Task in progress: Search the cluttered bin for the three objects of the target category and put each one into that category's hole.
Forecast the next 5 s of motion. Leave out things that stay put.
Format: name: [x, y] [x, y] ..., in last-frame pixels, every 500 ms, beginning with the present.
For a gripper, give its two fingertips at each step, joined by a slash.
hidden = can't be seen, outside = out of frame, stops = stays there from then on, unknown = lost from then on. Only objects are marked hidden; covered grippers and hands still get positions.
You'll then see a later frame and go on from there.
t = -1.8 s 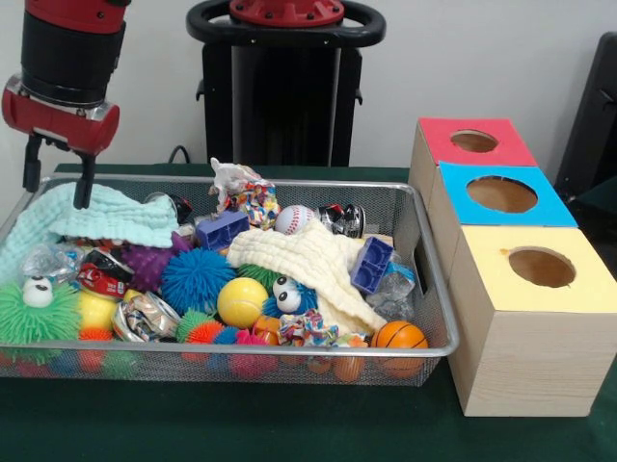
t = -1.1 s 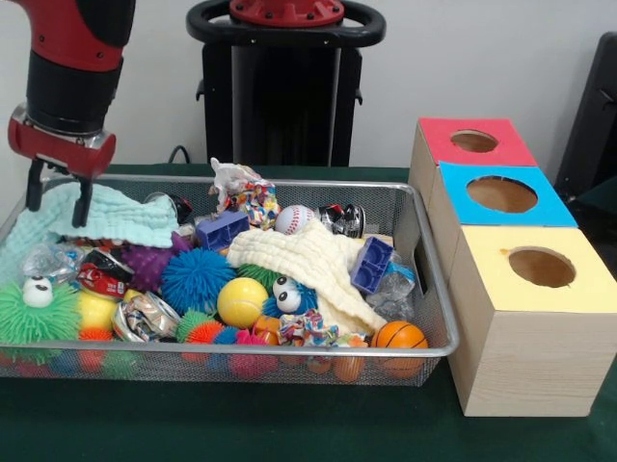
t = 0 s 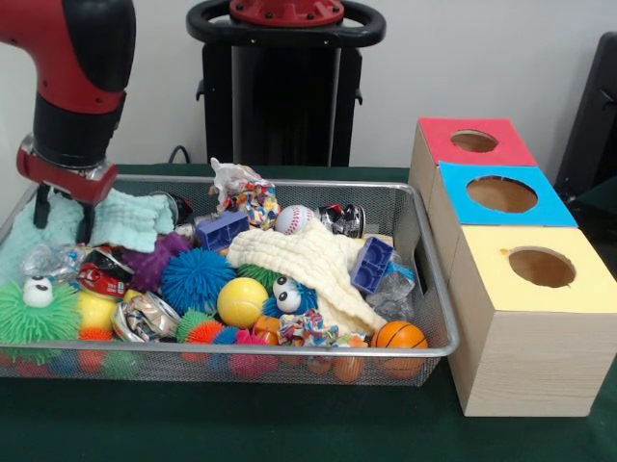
mint green cloth: [83, 225] [76, 229] [75, 229] [77, 223] [92, 180] [106, 139] [113, 96] [120, 67] [172, 40] [224, 31] [226, 36]
gripper: [72, 239]/[40, 226] [44, 248]/[44, 248] [43, 250]/[43, 250] [50, 229]/[50, 229] [65, 157]/[65, 157] [78, 108]/[78, 108] [90, 65]/[90, 65] [98, 34]/[98, 34] outside outside outside

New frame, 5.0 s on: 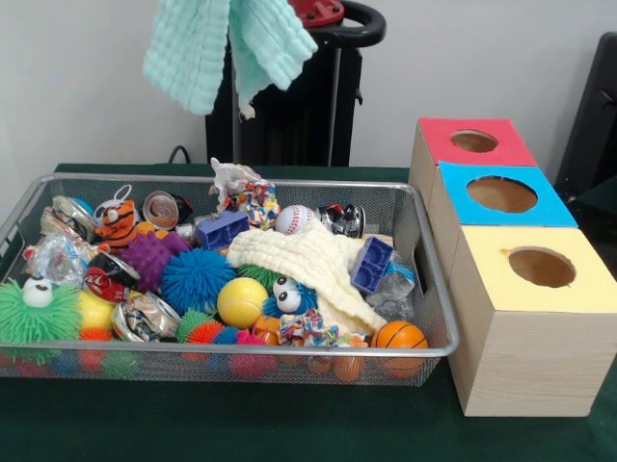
mint green cloth: [226, 36] [275, 123] [322, 225] [305, 312] stops
gripper: outside [256, 82]/[256, 82] [310, 188]/[293, 185] [290, 190]/[248, 180] [236, 176]/[196, 164] [110, 170]/[76, 157] [90, 189]/[56, 177] [158, 211]/[121, 201] [171, 210]/[133, 200] [125, 206]/[88, 195] [142, 214]/[106, 203]

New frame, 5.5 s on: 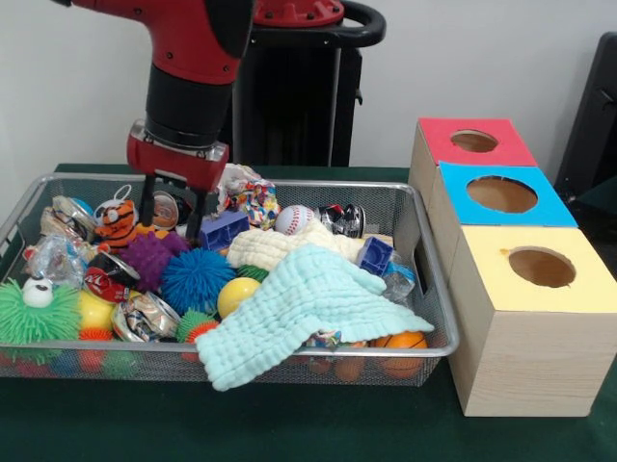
orange plush tiger: [117, 224] [115, 224] [115, 224] [115, 224] [118, 224] [117, 223] [108, 224] [106, 226] [107, 226] [103, 217] [117, 189]
gripper: [181, 234]/[146, 225] [170, 243]/[137, 234] [127, 232]/[94, 221] [106, 219]/[73, 207] [141, 221]/[108, 210] [136, 219]/[105, 208] [115, 214]/[85, 202] [111, 213]/[94, 206] [106, 213]/[106, 213] [98, 205]/[98, 205] [110, 169]/[110, 169]

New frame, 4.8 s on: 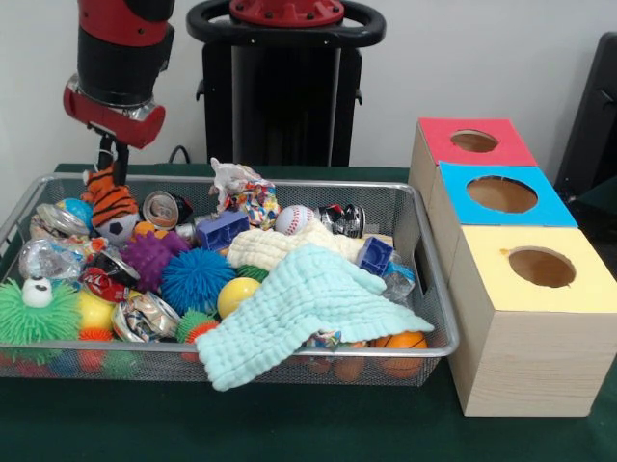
orange plush tiger: [110, 196] [132, 173] [162, 176] [209, 180] [280, 160] [346, 137] [383, 108] [410, 104] [429, 120] [441, 129] [447, 120]
gripper: [105, 179]/[105, 178] [128, 154]/[127, 154] [164, 157]/[163, 157] [204, 159]/[204, 159] [276, 147]/[276, 147] [338, 117]/[338, 117] [379, 81]/[379, 81] [406, 78]/[406, 77] [425, 100]/[425, 100] [441, 109]/[441, 109] [446, 99]/[446, 99]

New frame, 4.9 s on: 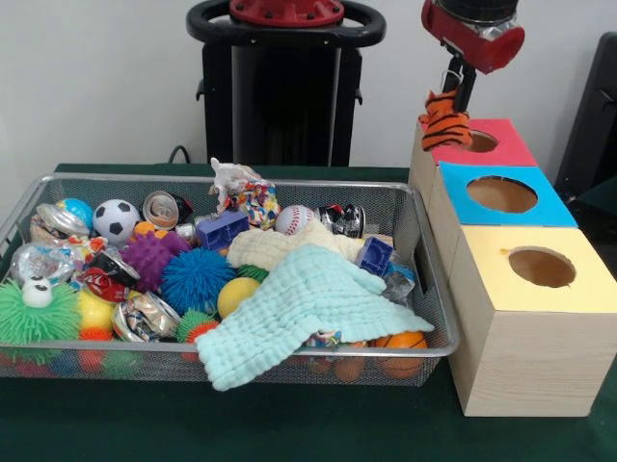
orange plush tiger: [444, 122] [459, 115] [476, 113] [482, 109] [474, 104] [463, 104] [450, 116] [445, 123] [447, 127] [451, 133] [456, 140]
gripper: [445, 102]/[445, 102] [459, 93]/[459, 93] [476, 92]/[476, 92] [483, 87]/[483, 87] [473, 82]/[473, 82] [465, 82]/[465, 82] [448, 100]/[448, 99] [445, 105]/[445, 105] [448, 108]/[448, 108] [453, 113]/[453, 113] [458, 124]/[458, 123]

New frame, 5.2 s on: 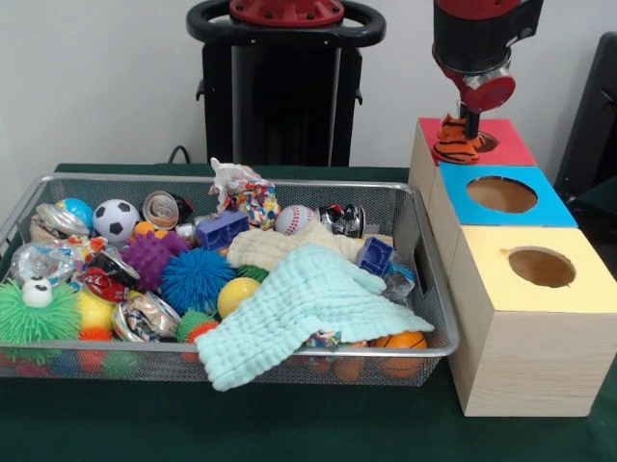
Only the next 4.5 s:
orange plush tiger: [457, 142] [468, 142] [490, 136] [500, 106] [494, 91] [481, 94] [470, 101] [466, 104] [462, 105] [458, 106]
gripper: [461, 125]/[461, 125] [474, 126]/[474, 126] [493, 119]/[493, 119] [503, 87]/[503, 87] [496, 69]/[496, 69] [485, 74]/[485, 74] [467, 95]/[461, 85] [466, 103]/[452, 81] [461, 102]/[449, 84] [452, 98]/[449, 94]

